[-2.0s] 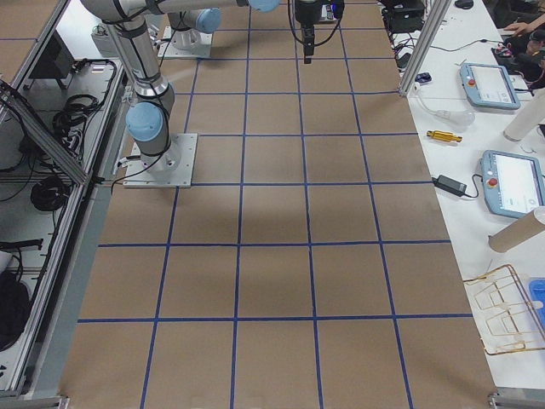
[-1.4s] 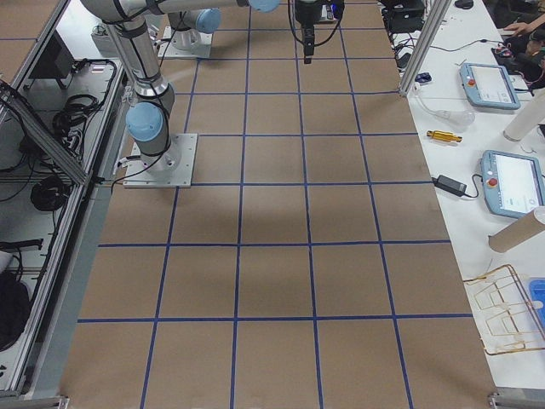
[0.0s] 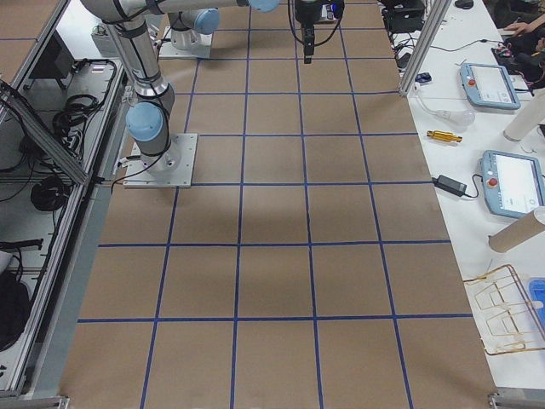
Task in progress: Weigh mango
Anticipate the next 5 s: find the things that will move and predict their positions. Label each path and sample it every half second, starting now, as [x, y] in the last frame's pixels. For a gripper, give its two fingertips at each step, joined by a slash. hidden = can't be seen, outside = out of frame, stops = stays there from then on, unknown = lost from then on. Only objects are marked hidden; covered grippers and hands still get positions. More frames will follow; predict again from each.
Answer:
robot's left gripper: outside outside outside [320, 1]/[310, 2] [318, 5]/[308, 6] [318, 6]/[307, 7] outside outside outside outside outside

